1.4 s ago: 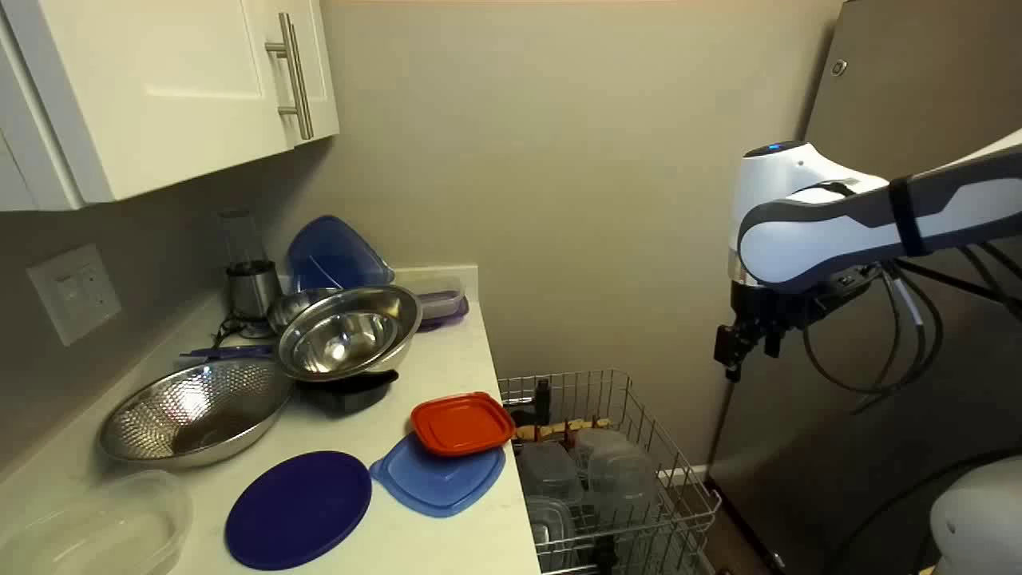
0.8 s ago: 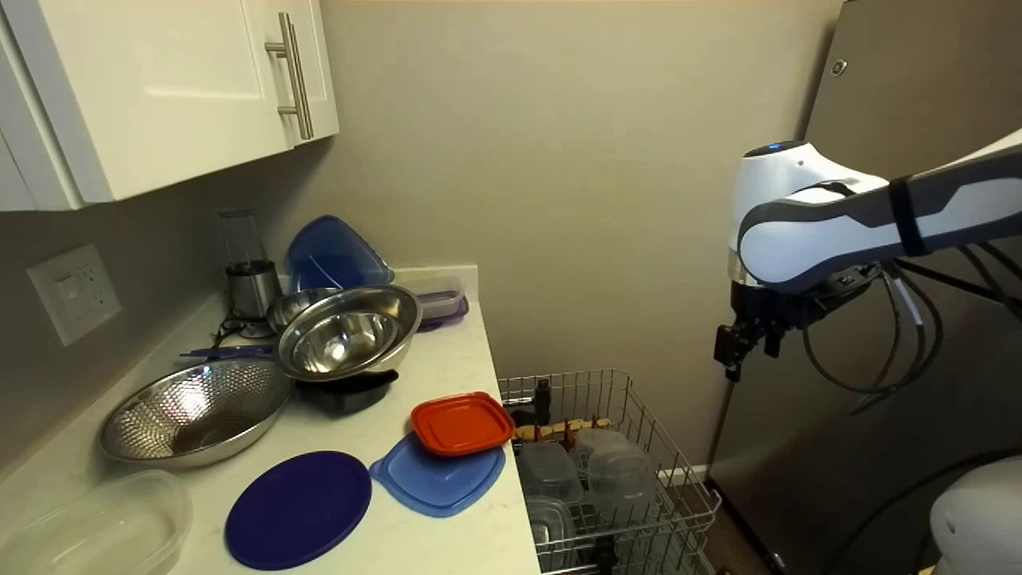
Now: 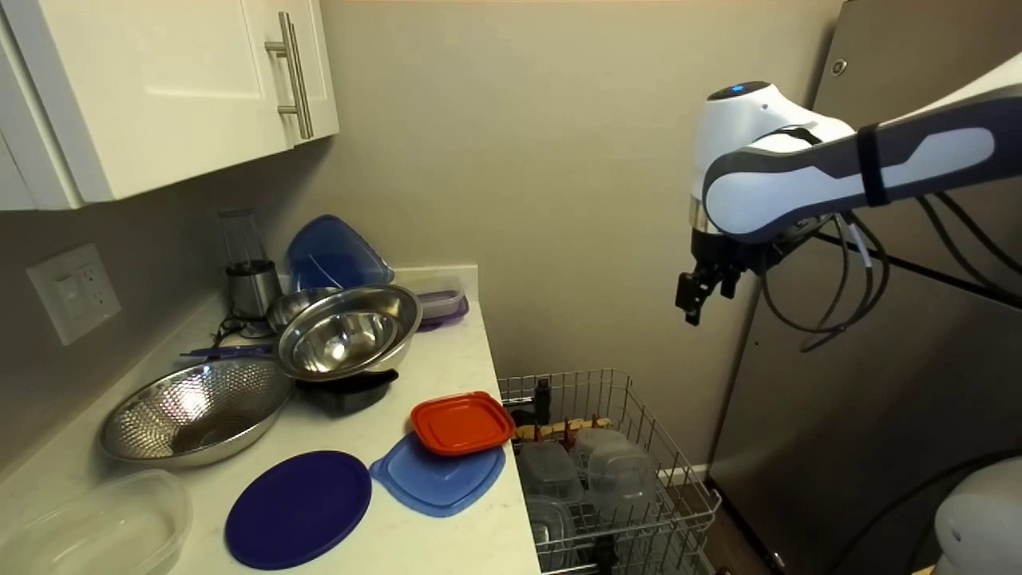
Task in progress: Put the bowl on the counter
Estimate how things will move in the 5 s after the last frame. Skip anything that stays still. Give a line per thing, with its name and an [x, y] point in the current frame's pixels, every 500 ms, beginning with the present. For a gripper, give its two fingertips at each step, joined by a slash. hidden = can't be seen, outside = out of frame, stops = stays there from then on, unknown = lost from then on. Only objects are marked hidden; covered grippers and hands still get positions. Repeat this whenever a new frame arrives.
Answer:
gripper: [727, 297]/[694, 322] [689, 296]/[660, 318] [665, 321]/[638, 342] [659, 328]/[632, 349] [656, 333]/[630, 353] [637, 370]/[617, 390] [613, 382]/[603, 401] [615, 396]/[610, 412] [611, 403]/[607, 417] [611, 403]/[608, 417] [621, 419]/[623, 430]

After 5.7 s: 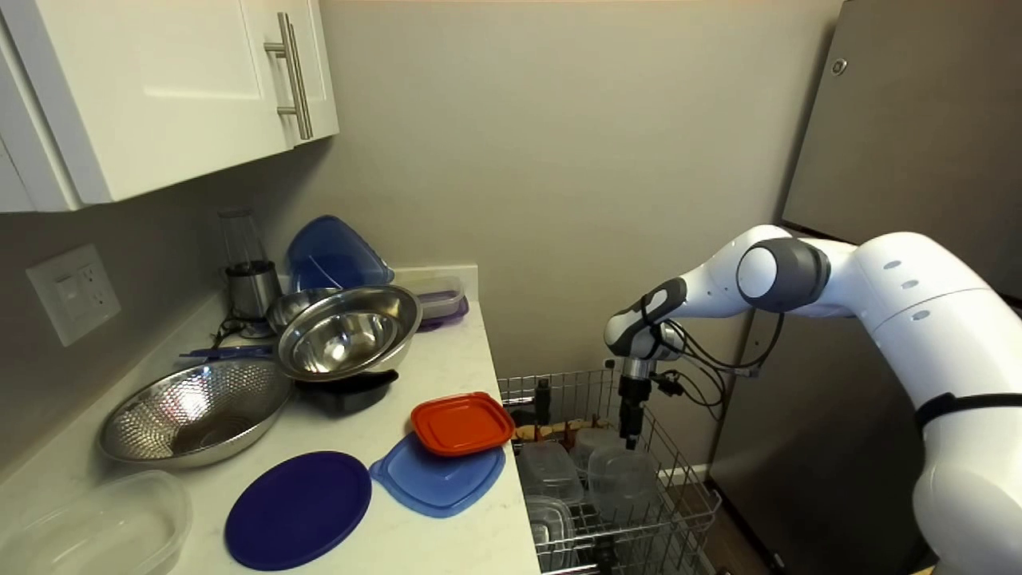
clear plastic bowl: [623, 479] [623, 479] [623, 479] [625, 480] [628, 480] [638, 475] [647, 470] [643, 459] [623, 438] [605, 409] [590, 380]
gripper: [625, 438]/[631, 449] [623, 444]/[629, 454] [627, 450]/[635, 455] [629, 450]/[637, 452] [630, 458]/[634, 459] [639, 457]/[640, 457] [658, 442]/[659, 441] [652, 437]/[652, 436] [632, 416]/[632, 416] [609, 389]/[609, 388] [597, 365]/[598, 365]

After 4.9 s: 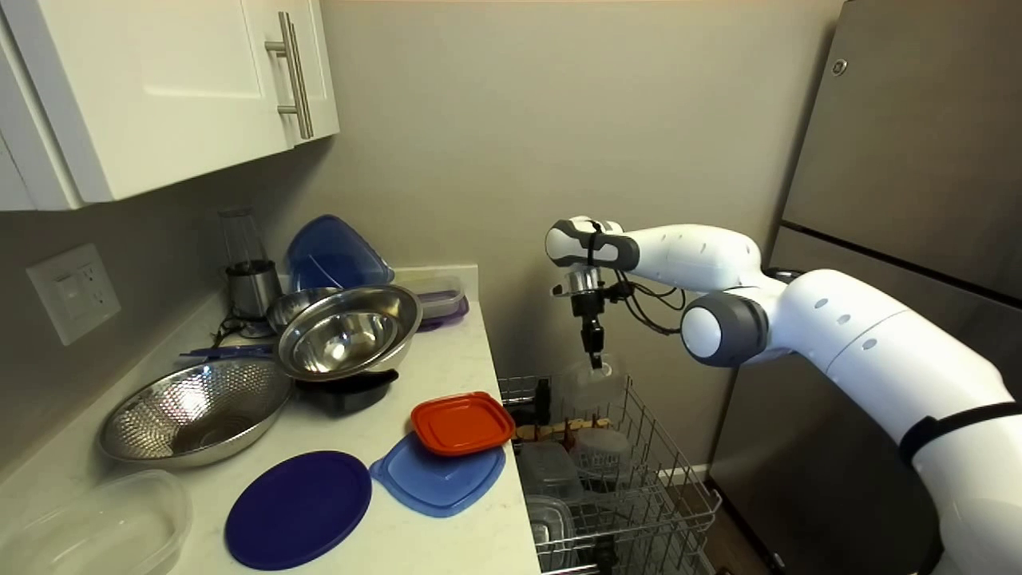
clear plastic bowl: [591, 383] [584, 362] [578, 361] [574, 360] [553, 363] [528, 351] [510, 325] [488, 327] [466, 329] [446, 332] [441, 338]
gripper: [598, 368]/[599, 368] [589, 351]/[589, 352] [582, 349]/[582, 350] [582, 349]/[582, 350] [552, 353]/[553, 354] [542, 338]/[543, 339] [518, 317]/[519, 318] [500, 305]/[501, 306] [481, 307]/[482, 308] [453, 325]/[454, 327] [447, 328]/[450, 331]

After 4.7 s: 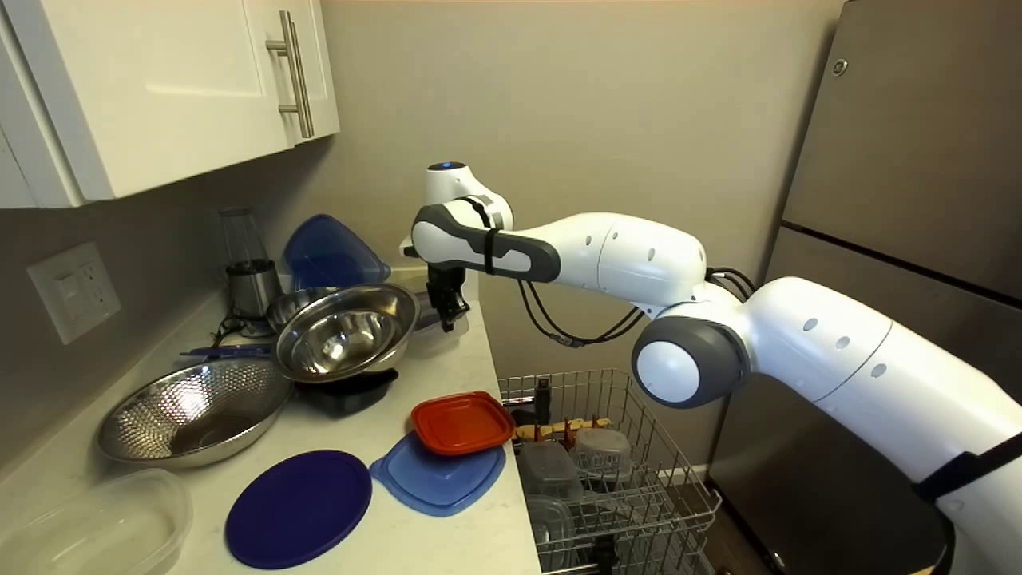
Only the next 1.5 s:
gripper: [448, 328]/[449, 329] [443, 330]/[450, 337] [437, 322]/[455, 338] [440, 305]/[462, 323]

